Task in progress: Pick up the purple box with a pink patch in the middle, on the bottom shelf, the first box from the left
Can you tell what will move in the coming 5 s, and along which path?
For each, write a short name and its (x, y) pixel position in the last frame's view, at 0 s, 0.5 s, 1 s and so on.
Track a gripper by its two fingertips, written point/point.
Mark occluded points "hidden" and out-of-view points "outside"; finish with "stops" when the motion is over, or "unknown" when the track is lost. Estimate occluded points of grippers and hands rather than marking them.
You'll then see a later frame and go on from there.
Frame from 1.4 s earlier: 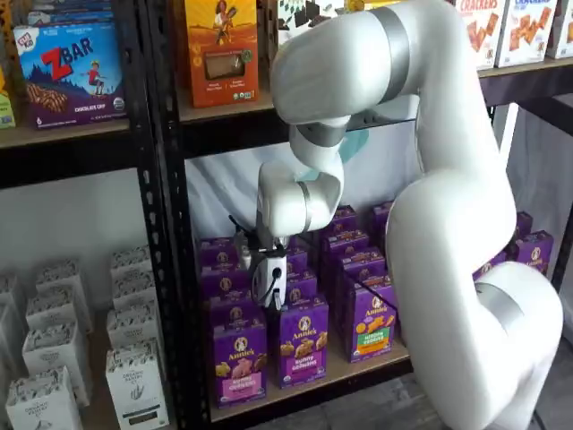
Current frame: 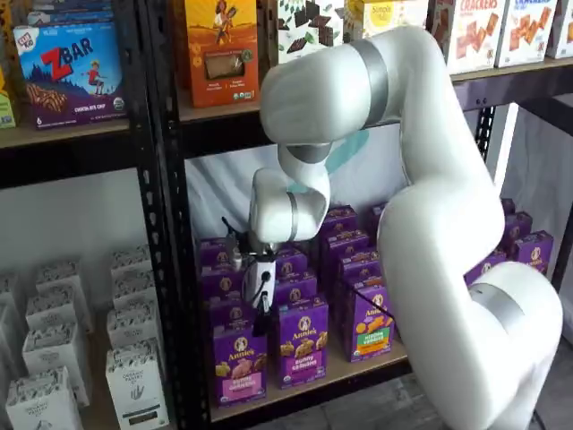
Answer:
purple Annie's box with pink patch: (240, 363) (240, 363) (240, 363) (240, 363) (240, 363) (240, 364) (241, 367) (241, 370) (244, 369) (250, 371) (258, 364)
robot gripper: (260, 337)/(256, 321) (259, 345)/(255, 328) (258, 352)/(253, 334) (256, 358)/(252, 339) (255, 362)/(251, 343) (255, 363)/(251, 345) (254, 362)/(251, 349) (254, 361)/(251, 351) (256, 358)/(254, 348) (263, 358)/(259, 348) (271, 351)/(268, 341)

